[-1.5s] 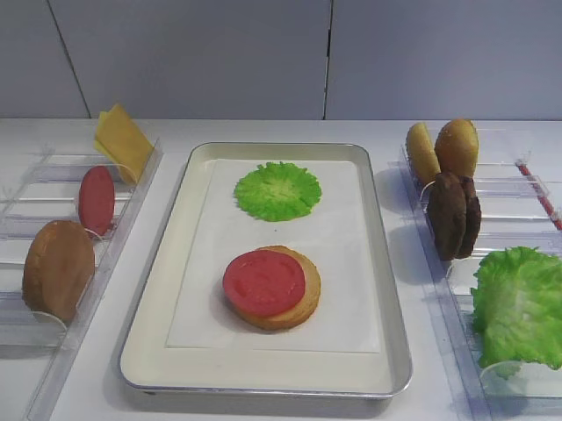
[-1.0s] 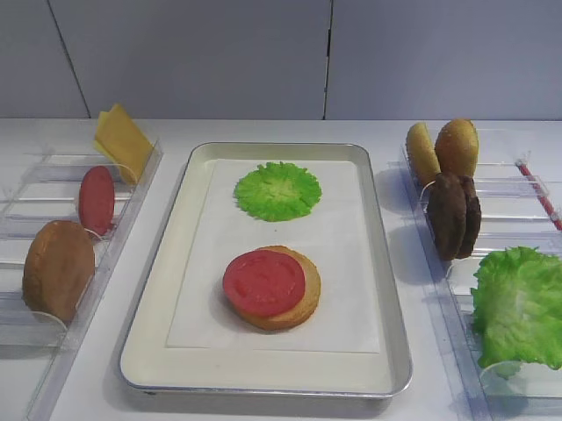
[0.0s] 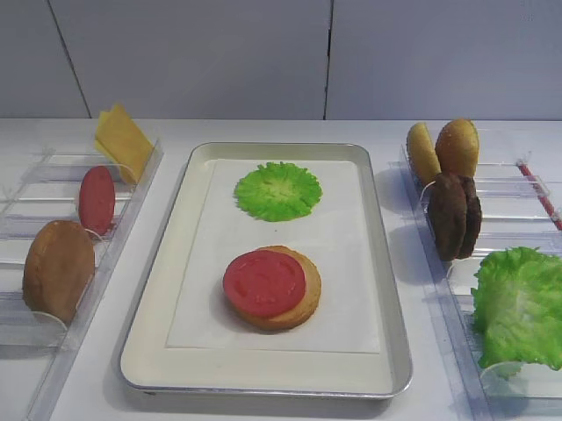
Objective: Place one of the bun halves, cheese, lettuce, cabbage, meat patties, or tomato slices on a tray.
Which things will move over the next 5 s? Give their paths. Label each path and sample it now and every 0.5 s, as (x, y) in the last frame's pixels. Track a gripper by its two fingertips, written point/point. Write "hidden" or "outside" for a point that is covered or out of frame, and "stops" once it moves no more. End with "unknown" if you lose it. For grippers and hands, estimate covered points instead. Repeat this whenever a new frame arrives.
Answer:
robot's right gripper: outside outside (520, 139)/outside (413, 168)/(459, 165) (404, 171)/(448, 169) (411, 167)/(456, 165) (407, 172)/(451, 171) (398, 186)/(440, 182) (425, 191)/(448, 188) (432, 191)/(448, 189) (432, 191)/(448, 189)

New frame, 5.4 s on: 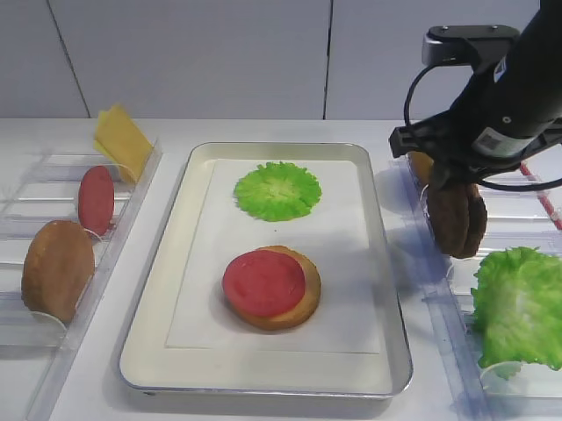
brown meat patty: (448, 210) (443, 191) (414, 165) (343, 203) (289, 229) (266, 246) (258, 256) (271, 250) (269, 262) (267, 258) (269, 254)
robot's right gripper: (433, 179)/(450, 177) (432, 162)/(450, 161) (408, 131)/(425, 133) (339, 184)/(353, 188) (311, 185)/(324, 193) (270, 217)/(281, 225) (276, 215)/(284, 225) (289, 214)/(297, 224) (286, 232)/(294, 242) (284, 221)/(291, 230) (287, 221)/(295, 231)

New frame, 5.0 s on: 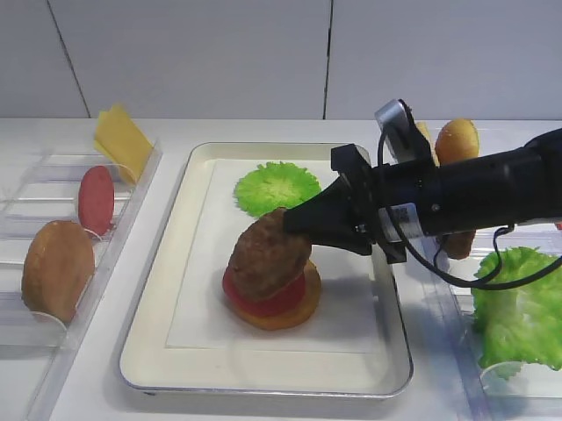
brown meat patty: (270, 254) (269, 255) (269, 256) (268, 257) (270, 261) (273, 269) (282, 277) stops
robot's right gripper: (287, 222)/(295, 231) (286, 222)/(294, 231) (286, 223)/(294, 232) (285, 224)/(293, 233) (287, 229)/(295, 238) (281, 229)/(298, 248) (301, 258)/(322, 264) (319, 240)/(342, 242) (398, 157)/(425, 153) outside outside

